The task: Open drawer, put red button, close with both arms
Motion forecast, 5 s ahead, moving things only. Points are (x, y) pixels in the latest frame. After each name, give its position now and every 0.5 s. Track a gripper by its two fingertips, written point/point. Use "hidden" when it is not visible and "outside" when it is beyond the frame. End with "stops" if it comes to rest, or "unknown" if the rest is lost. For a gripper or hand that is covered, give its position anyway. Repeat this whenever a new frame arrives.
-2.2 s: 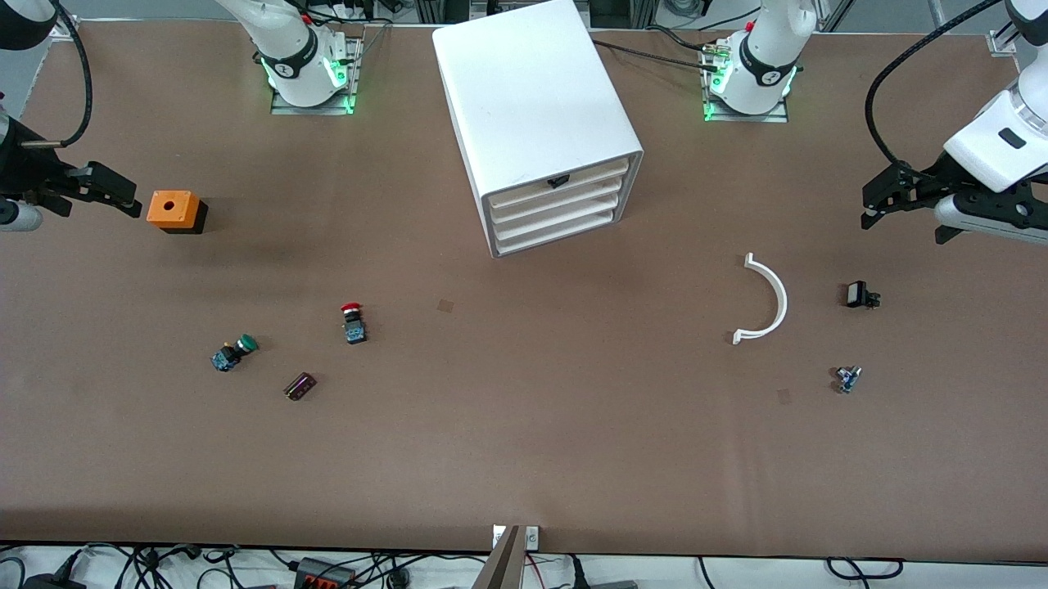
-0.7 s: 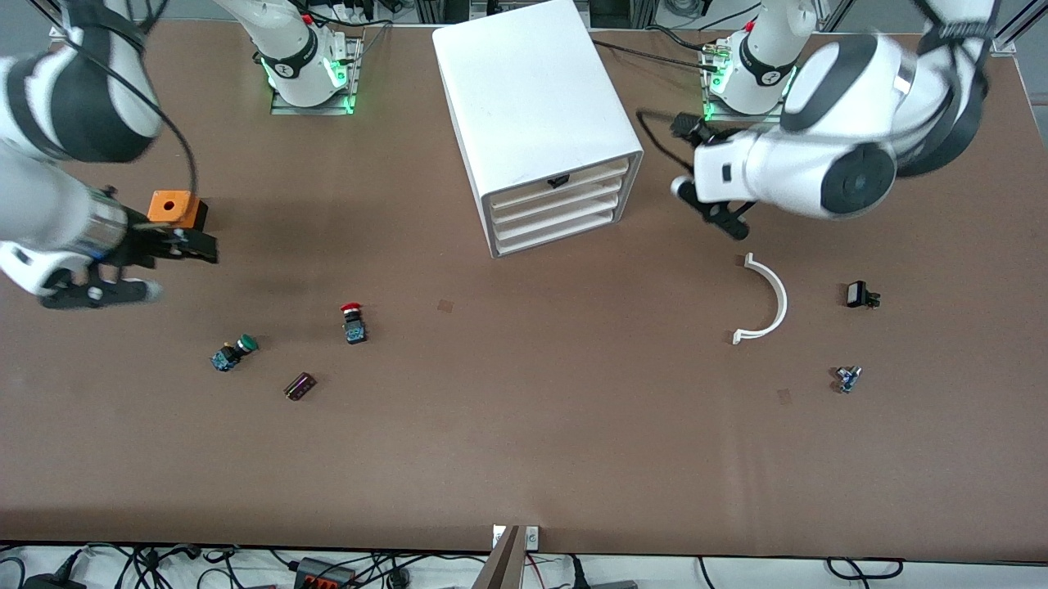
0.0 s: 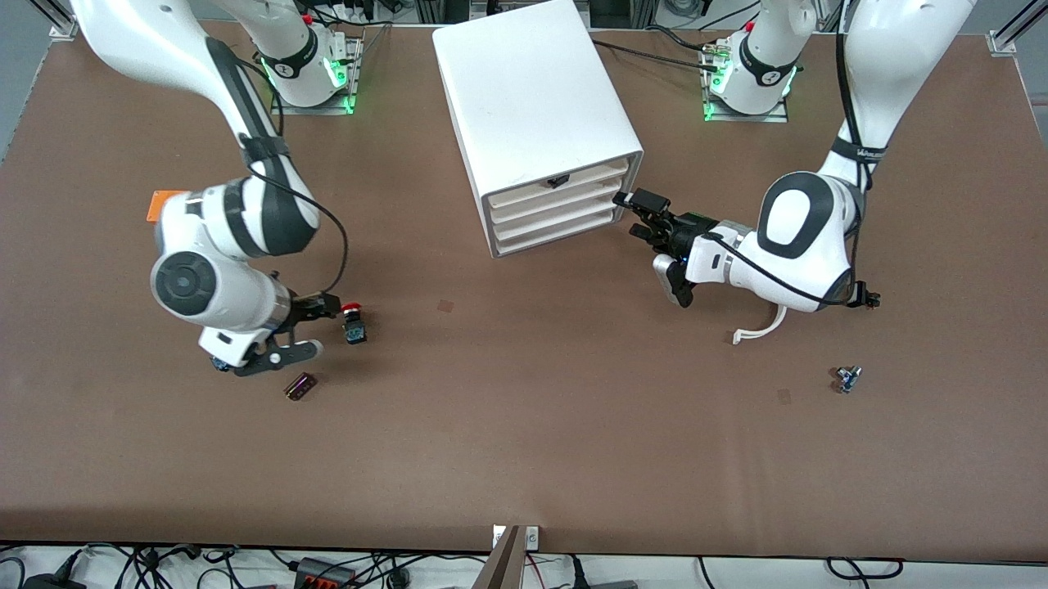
white drawer: (552, 173) (552, 173) (552, 173) (553, 178) (559, 199) (565, 222) stops
robot's left gripper: (614, 198)/(629, 228) (593, 200)/(597, 221) (580, 188)/(583, 201) (578, 192)/(578, 195) (588, 237)/(589, 239) (601, 258)/(606, 270) (650, 256)/(670, 276) (726, 271)/(769, 285) (777, 294)/(829, 309) (767, 307)/(817, 323) (766, 308)/(817, 323)
robot's right gripper: (282, 327)/(329, 315) (321, 336)/(364, 323) (331, 335)/(370, 323) (343, 332)/(366, 324) (343, 344)/(361, 338) (333, 364)/(354, 356) (425, 340)/(446, 328) (515, 295)/(535, 284) (555, 264)/(573, 253) (553, 247)/(571, 238) (550, 242)/(568, 233)

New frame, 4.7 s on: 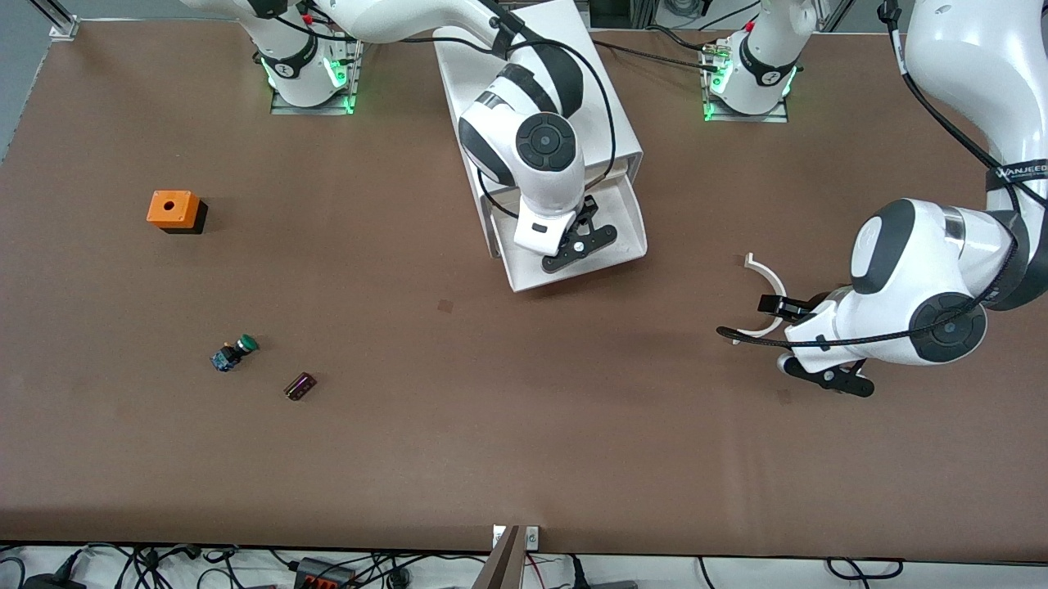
white drawer: (567, 229) (567, 229) (567, 229) (567, 229) (566, 226) (561, 208) (556, 190) (554, 182) (553, 178) stops
robot's left gripper: (767, 308)/(817, 323) (766, 308)/(817, 322) (729, 317)/(780, 324) (646, 332)/(692, 325) (573, 298)/(615, 289) (563, 249)/(606, 242) (556, 221)/(599, 213) (555, 215)/(599, 206) (608, 253)/(655, 242) (733, 291)/(787, 294) (834, 253)/(898, 268)
robot's right gripper: (550, 243)/(568, 234) (547, 243)/(574, 230) (519, 267)/(567, 248) (385, 338)/(442, 332) (239, 367)/(298, 366) (154, 326)/(216, 329) (70, 292)/(132, 297) (52, 251)/(116, 254) (73, 209)/(134, 212) stops

